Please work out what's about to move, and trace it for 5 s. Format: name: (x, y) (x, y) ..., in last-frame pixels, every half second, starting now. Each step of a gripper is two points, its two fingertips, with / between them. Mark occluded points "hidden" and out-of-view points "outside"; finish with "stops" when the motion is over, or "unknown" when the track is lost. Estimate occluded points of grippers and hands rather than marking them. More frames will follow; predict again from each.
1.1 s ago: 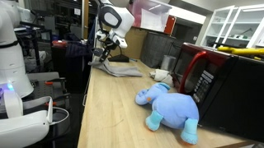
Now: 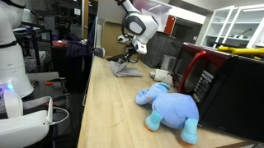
grey cloth: (124, 70) (126, 70) (128, 69) (131, 70) (134, 71) (136, 73) (136, 73) (136, 73) (136, 73) (136, 73) (130, 74)
gripper: (122, 64)/(123, 63) (129, 67)/(130, 66) (134, 67)/(135, 66) (141, 64)/(142, 63) (141, 67)/(145, 66) (144, 59)/(149, 54) (135, 56)/(136, 50) (133, 64)/(131, 60) (131, 69)/(131, 68) (129, 72)/(129, 72) (122, 73)/(122, 73)

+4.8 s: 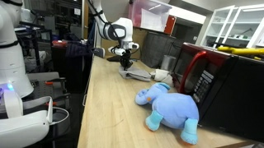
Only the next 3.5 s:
grey cloth: (134, 74) (125, 74) (122, 73) stops
gripper: (126, 72)/(126, 72) (117, 73)/(117, 73) (118, 70)/(115, 69) (127, 59)/(119, 56) (130, 46)/(121, 44) (129, 38)/(120, 37) (128, 31)/(119, 30) (127, 32)/(118, 31)

